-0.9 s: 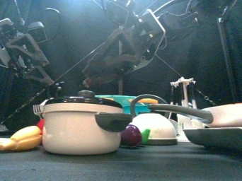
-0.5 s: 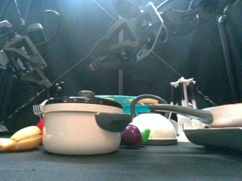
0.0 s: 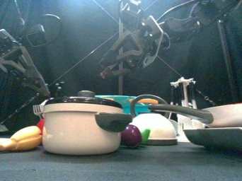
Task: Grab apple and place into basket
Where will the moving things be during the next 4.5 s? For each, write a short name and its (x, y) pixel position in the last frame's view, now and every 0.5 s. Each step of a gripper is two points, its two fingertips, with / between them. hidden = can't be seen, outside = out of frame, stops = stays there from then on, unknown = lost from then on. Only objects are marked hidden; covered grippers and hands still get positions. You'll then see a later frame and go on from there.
red apple: (47, 130) (47, 130) (47, 130) hidden hidden (57, 104) (74, 86) (99, 70) (115, 86) hidden
left gripper: (48, 94)/(48, 97) (48, 108)/(47, 111) (46, 121)/(45, 124) (41, 133)/(46, 132) (44, 135)/(48, 134) (49, 120)/(52, 120) (71, 90)/(71, 92) (102, 72)/(97, 75) (120, 90)/(114, 92) (120, 99)/(113, 101)
right gripper: (100, 63)/(101, 76) (115, 60)/(116, 72) (127, 57)/(127, 70) (127, 59)/(127, 71) (127, 61)/(127, 73) (127, 63)/(128, 75) (131, 65)/(131, 76) (139, 65)/(138, 76) (142, 65)/(141, 76) (142, 66)/(141, 77)

